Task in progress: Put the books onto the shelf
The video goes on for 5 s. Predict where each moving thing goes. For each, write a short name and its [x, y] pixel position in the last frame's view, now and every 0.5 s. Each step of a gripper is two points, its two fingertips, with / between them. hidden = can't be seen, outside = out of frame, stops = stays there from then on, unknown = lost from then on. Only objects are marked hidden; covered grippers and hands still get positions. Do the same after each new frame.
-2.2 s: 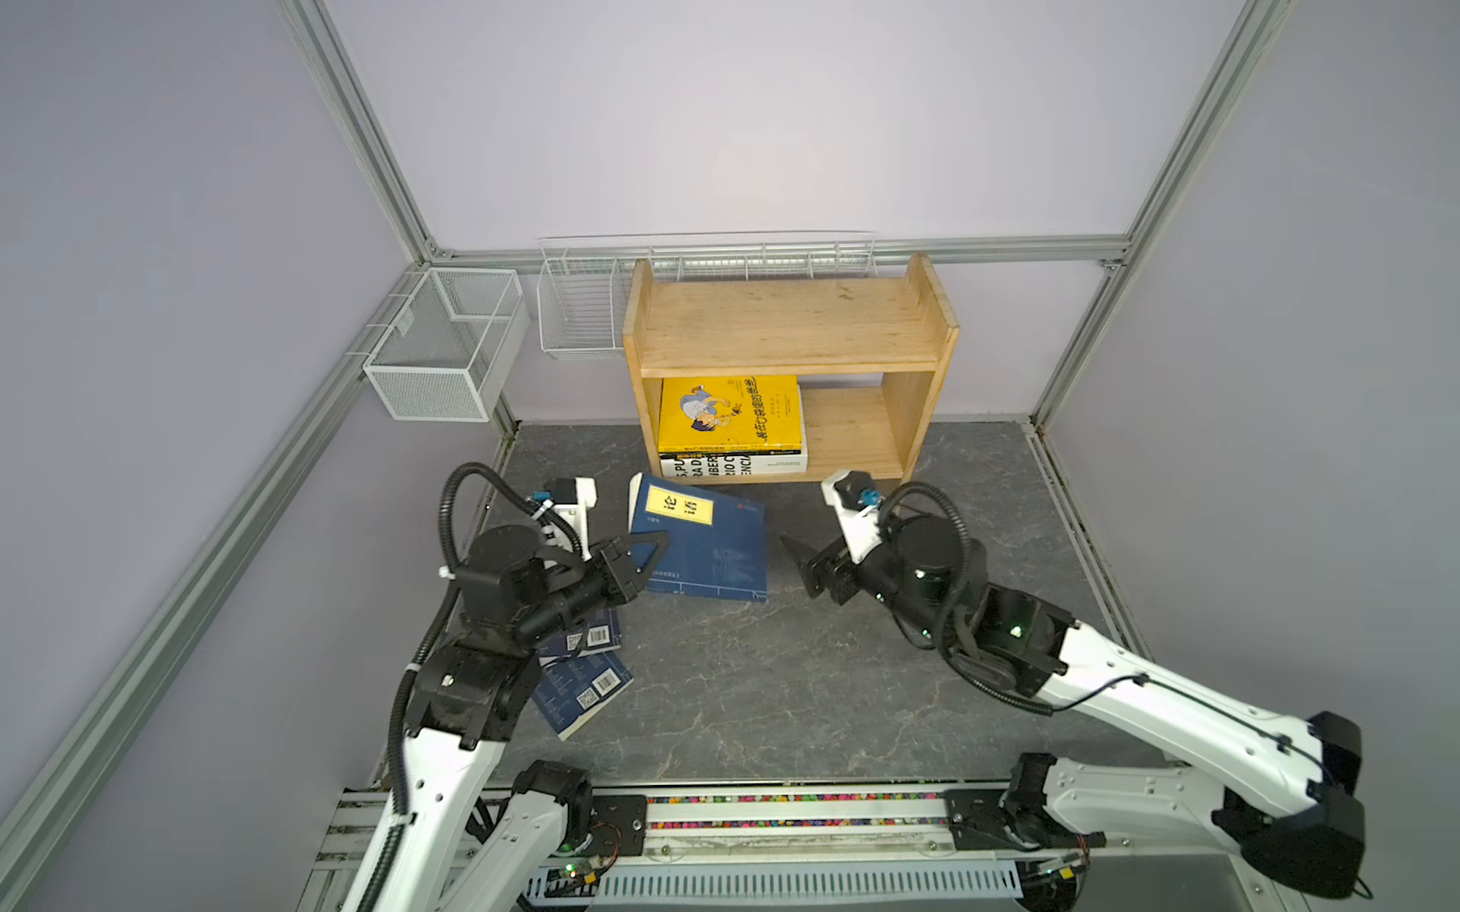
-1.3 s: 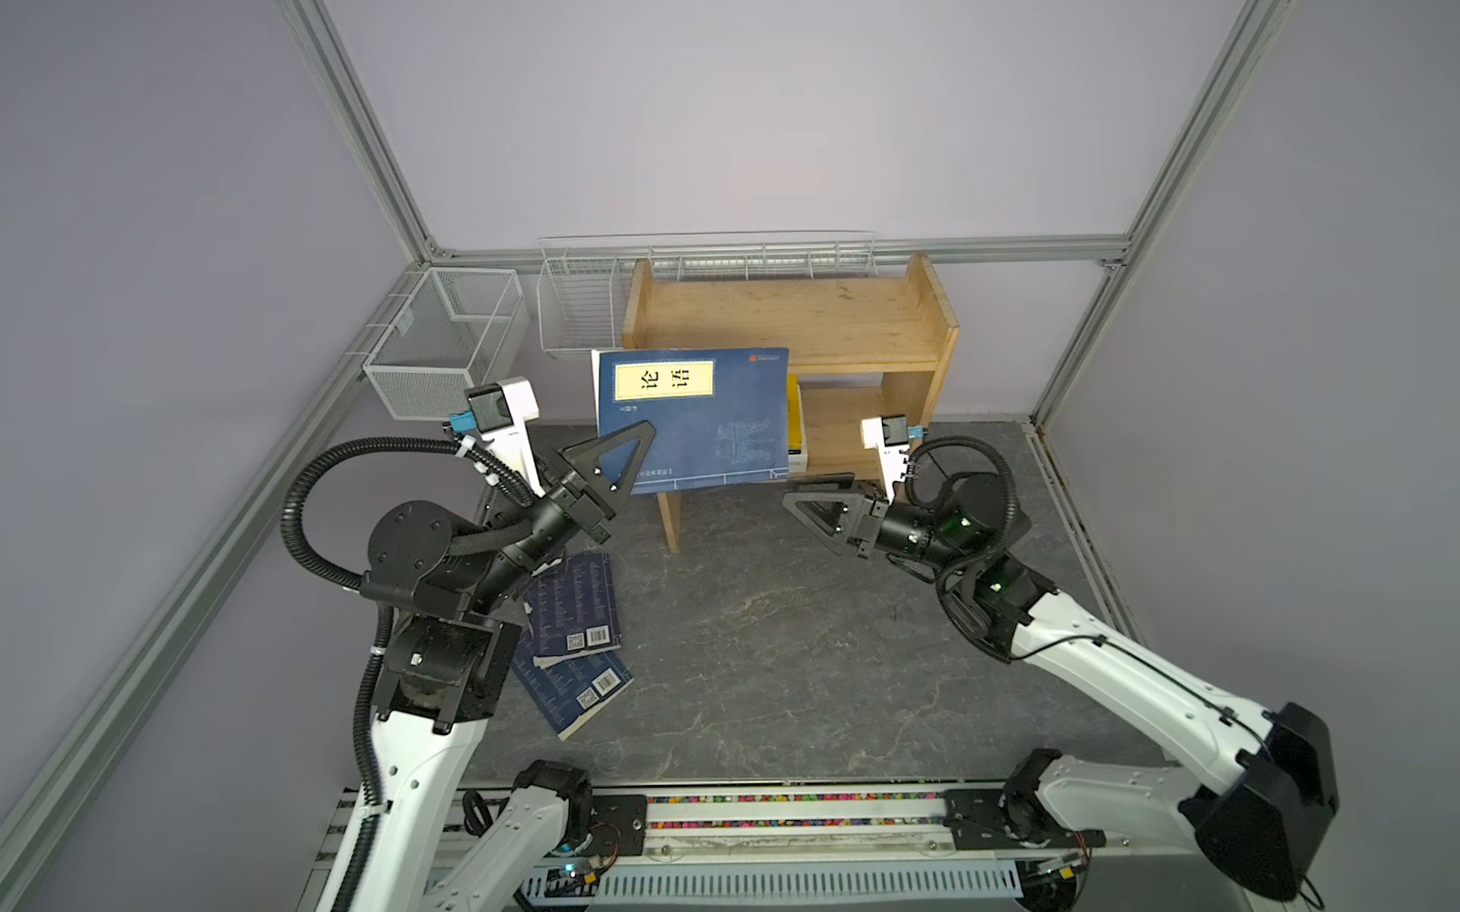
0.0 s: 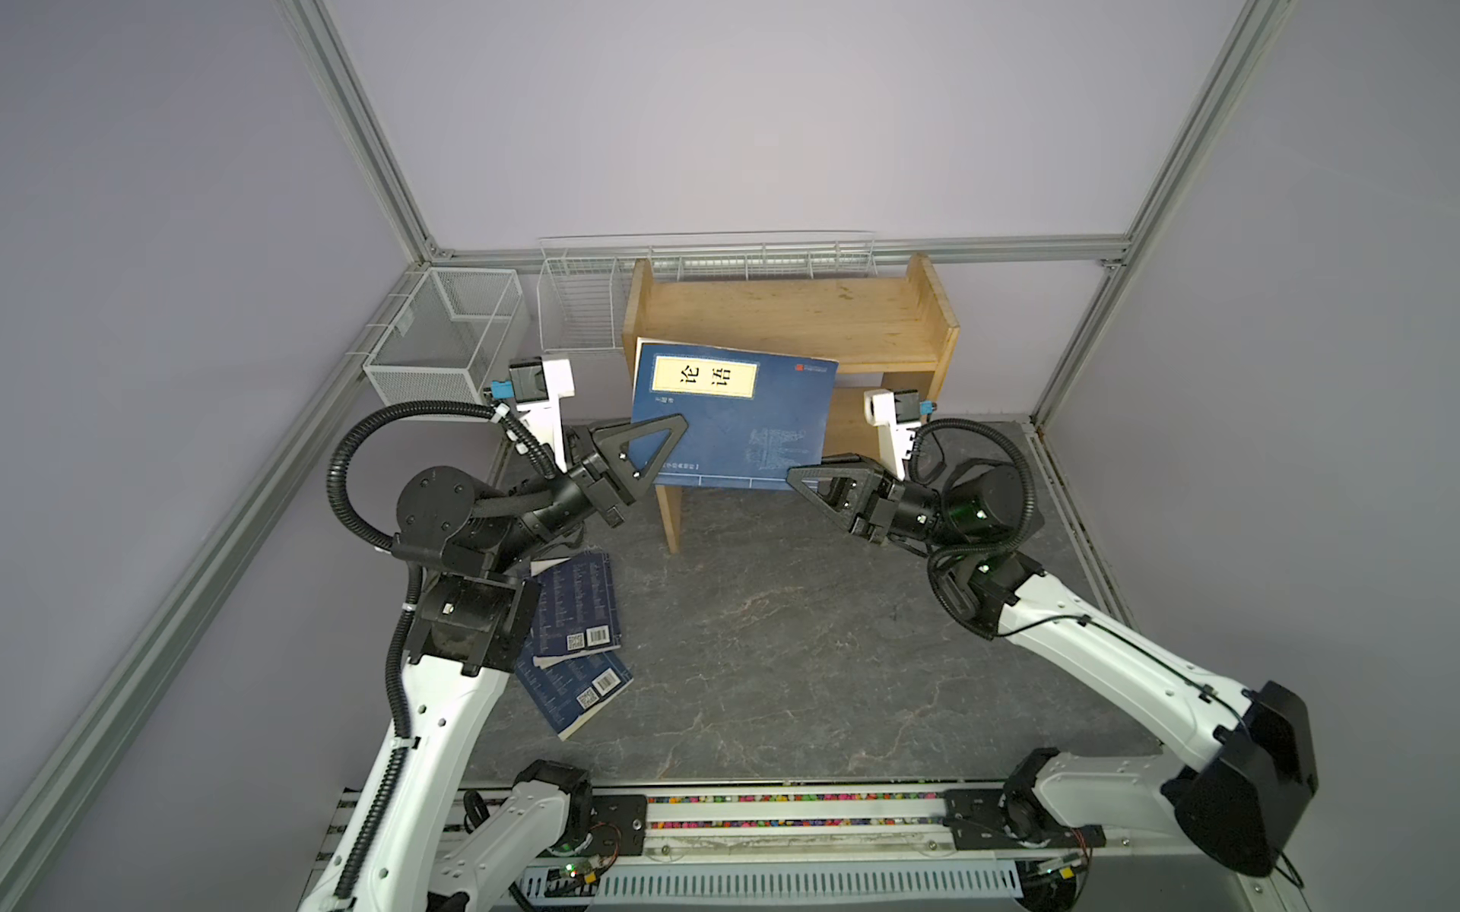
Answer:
robot's left gripper: [678, 417]/[681, 421] [654, 400]/[677, 410] [601, 434]/[649, 429] [595, 468]/[652, 457] [600, 468]/[657, 457] [619, 466]/[674, 455] [622, 461]/[675, 449] [618, 451]/[669, 437] stops
robot's right gripper: [787, 474]/[783, 468] [785, 466]/[783, 465] [795, 496]/[795, 496] [783, 461]/[784, 463] [776, 440]/[777, 442] [763, 438]/[765, 440] [765, 434]/[767, 437] [765, 425]/[767, 427] [764, 421]/[765, 423] [762, 416]/[766, 423] [768, 402]/[781, 416]

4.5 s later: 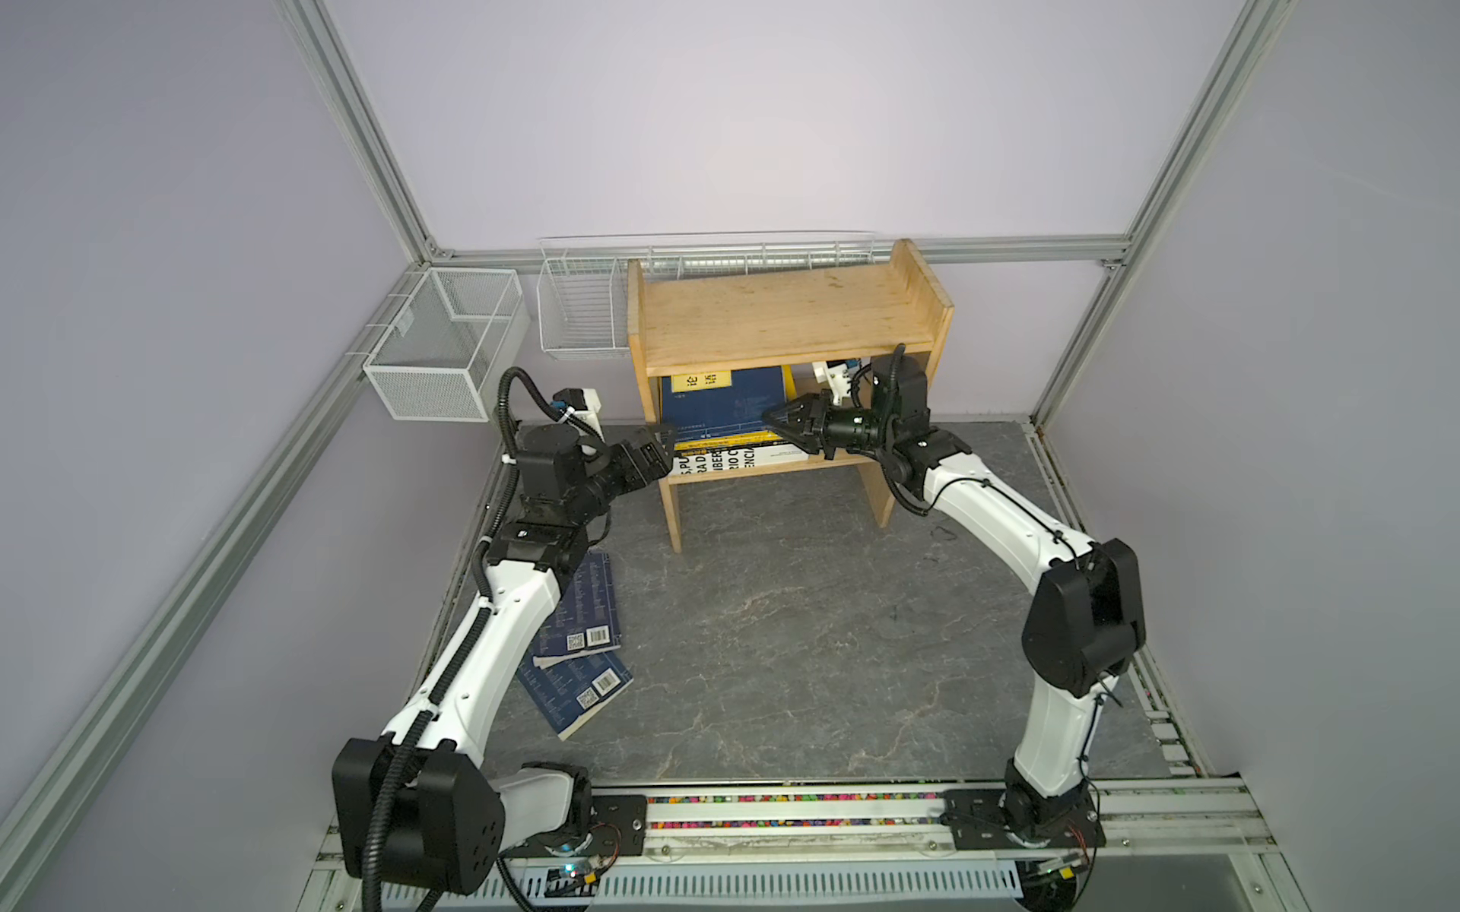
robot's right gripper: [762, 416]/[766, 423] [768, 402]/[781, 416] [773, 405]/[783, 411] [764, 404]/[783, 414] [753, 403]/[783, 418] [751, 408]/[782, 423] [806, 368]/[827, 397] [805, 388]/[839, 408] [784, 405]/[817, 413] [786, 400]/[811, 411] [792, 394]/[809, 408]

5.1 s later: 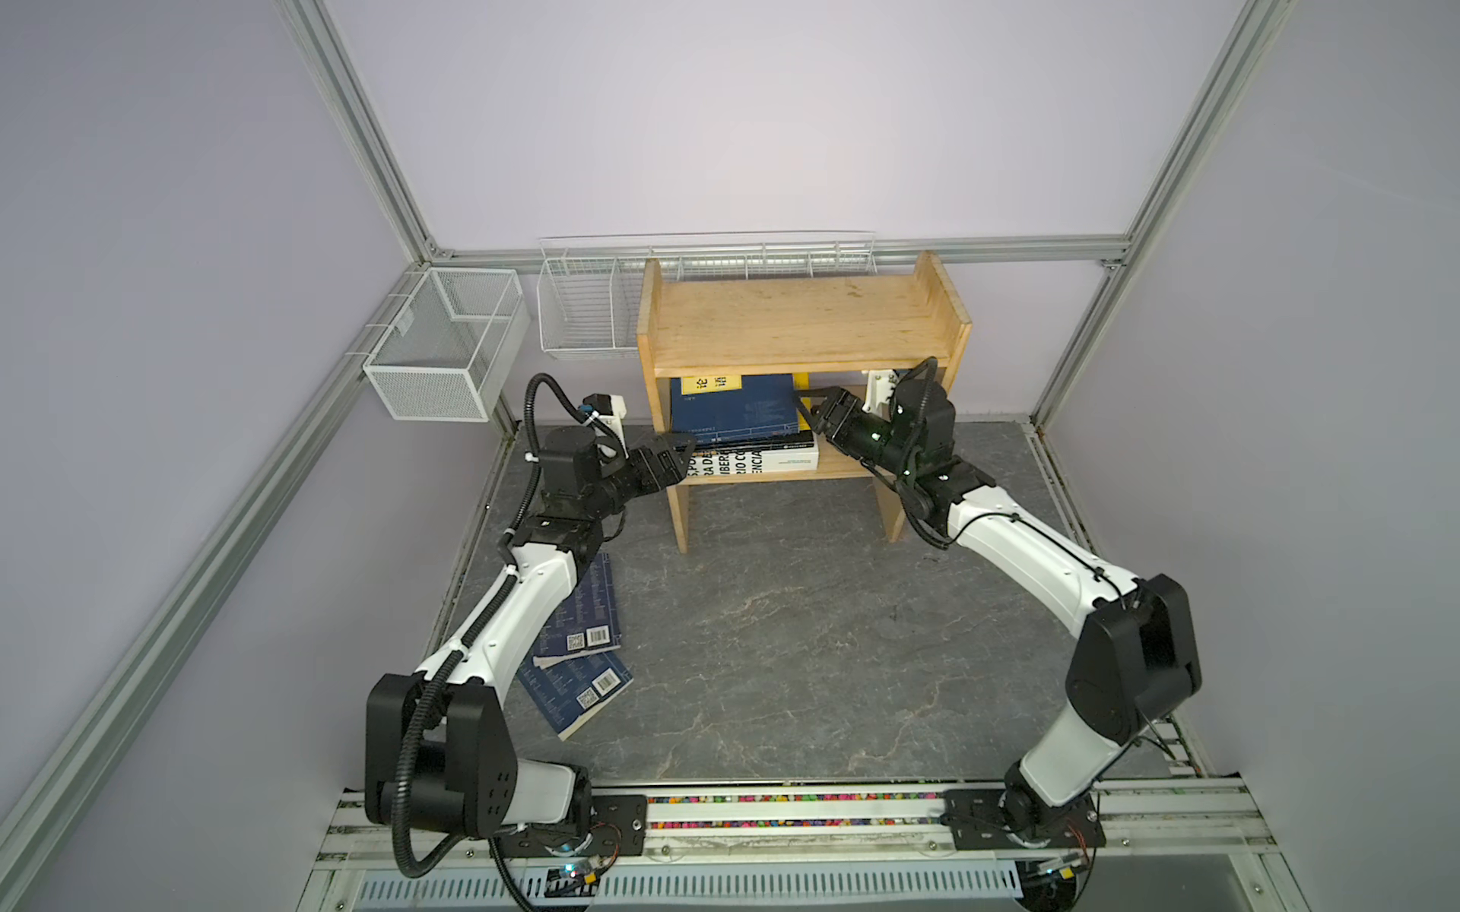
robot's right gripper: [792, 394]/[809, 409] [794, 414]/[811, 428] [797, 427]/[821, 436] [800, 402]/[820, 417] [800, 393]/[815, 409] [800, 397]/[806, 405] [800, 397]/[805, 402] [801, 390]/[804, 394] [804, 396]/[807, 400] [802, 389]/[804, 393] [797, 387]/[800, 392]

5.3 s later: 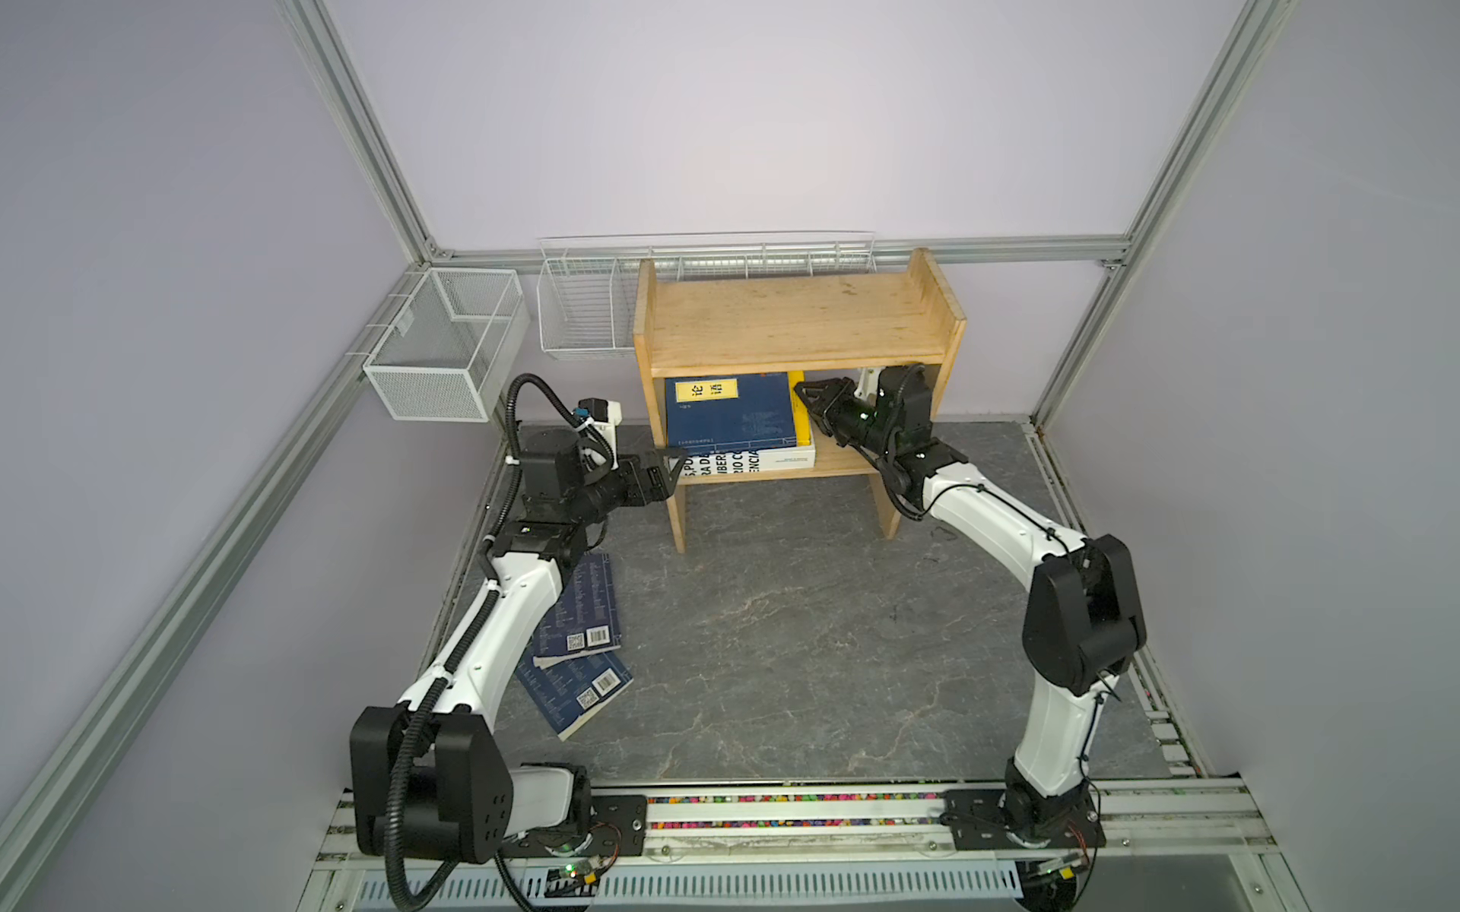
robot's right gripper: [796, 385]/[800, 392] [795, 383]/[798, 390] [794, 384]/[798, 390] [794, 383]/[798, 390] [790, 372]/[803, 391] [798, 380]/[816, 402] [808, 389]/[826, 414] [788, 422]/[819, 416] [776, 450]/[808, 432] [772, 448]/[805, 430] [782, 444]/[819, 426]

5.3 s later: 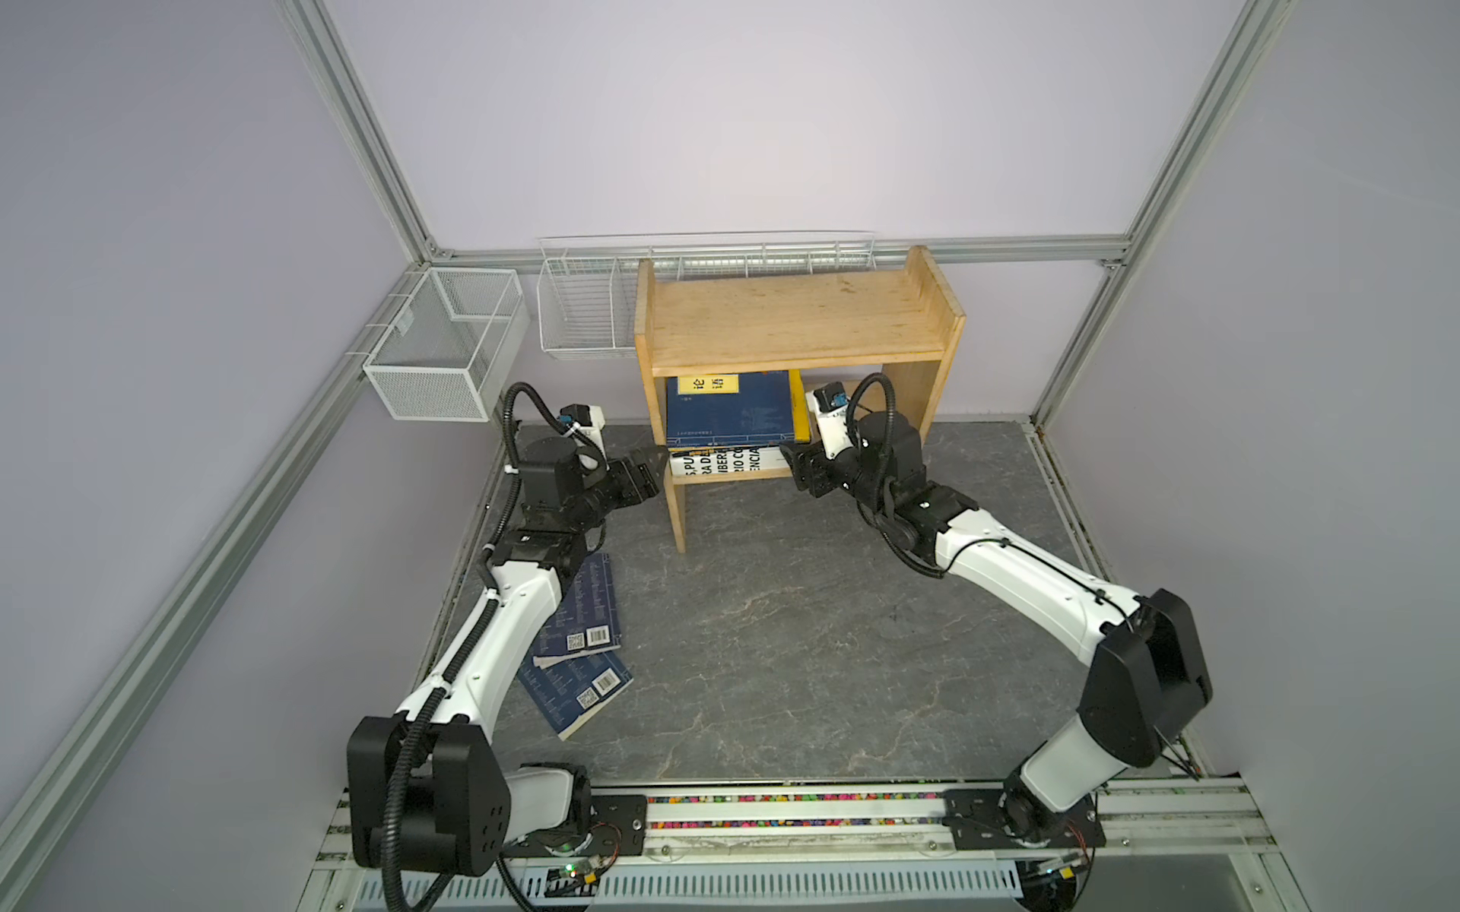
robot's left gripper: [627, 461]/[665, 451] [626, 461]/[665, 451] [629, 460]/[667, 450] [633, 456]/[671, 445] [635, 454]/[672, 444] [620, 446]/[659, 436] [617, 450]/[657, 439] [616, 450]/[657, 439] [616, 450]/[657, 439] [616, 450]/[656, 439] [590, 475]/[634, 456]

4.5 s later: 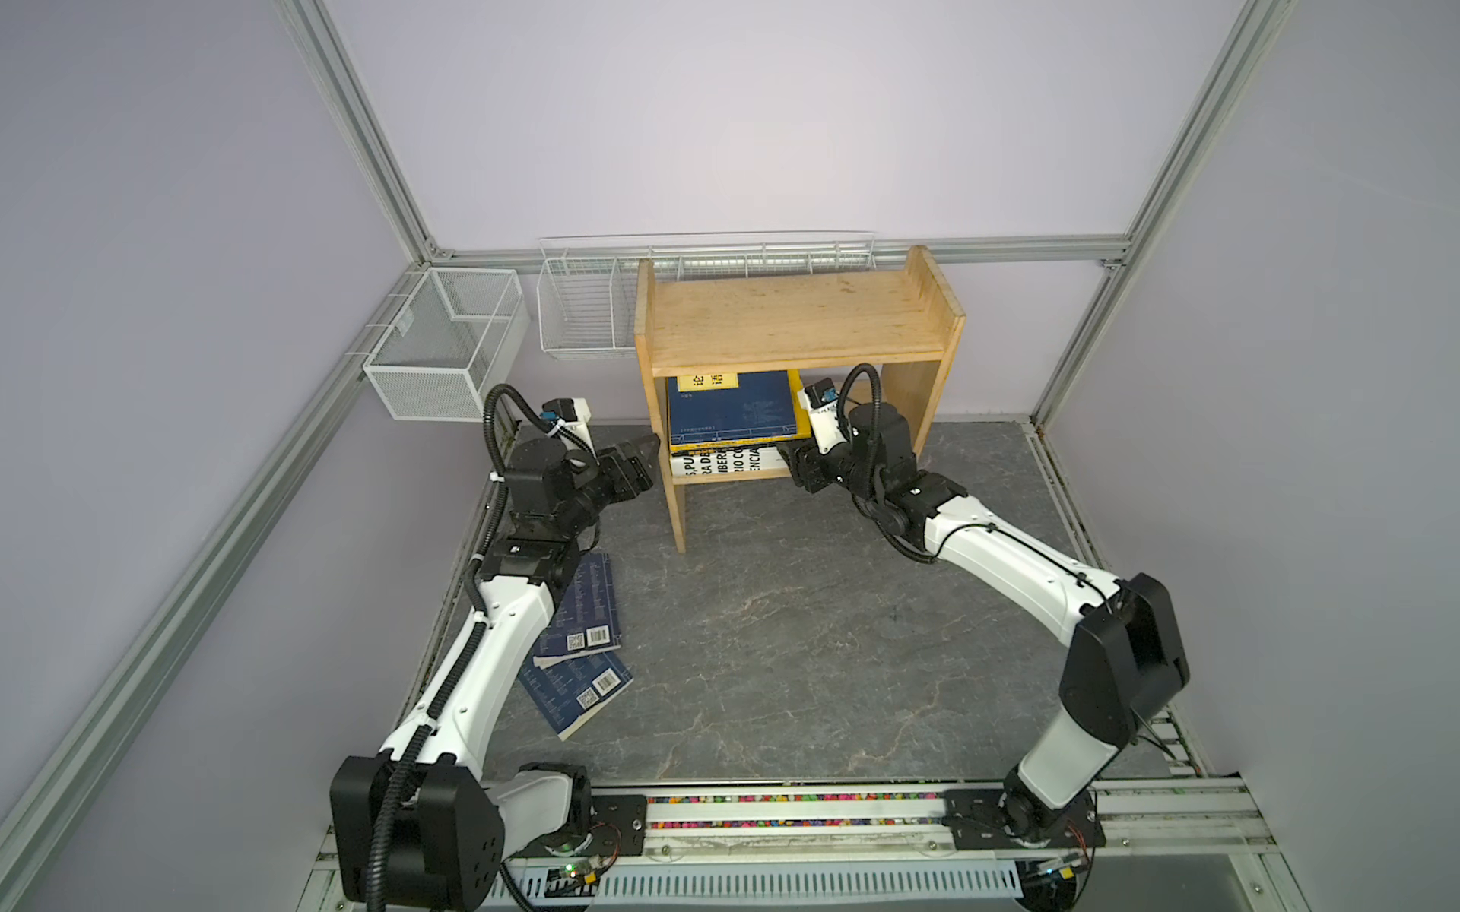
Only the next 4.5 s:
dark blue book with QR codes: [575, 609] [575, 609] [575, 609] [573, 604] [625, 591] [669, 594] [686, 595] stops
robot's left gripper: [616, 450]/[656, 439] [590, 475]/[634, 456] [523, 597]/[560, 552] [524, 604]/[558, 561] [586, 573]/[618, 540] [629, 584]/[660, 552] [646, 586]/[677, 554] stops
robot's right gripper: [777, 446]/[808, 430] [781, 446]/[823, 428] [778, 508]/[824, 500] [743, 546]/[781, 548] [711, 558]/[742, 563] [710, 572]/[738, 580] [696, 581]/[721, 586] [700, 595]/[717, 604] [704, 582]/[715, 593] [710, 593]/[721, 602]

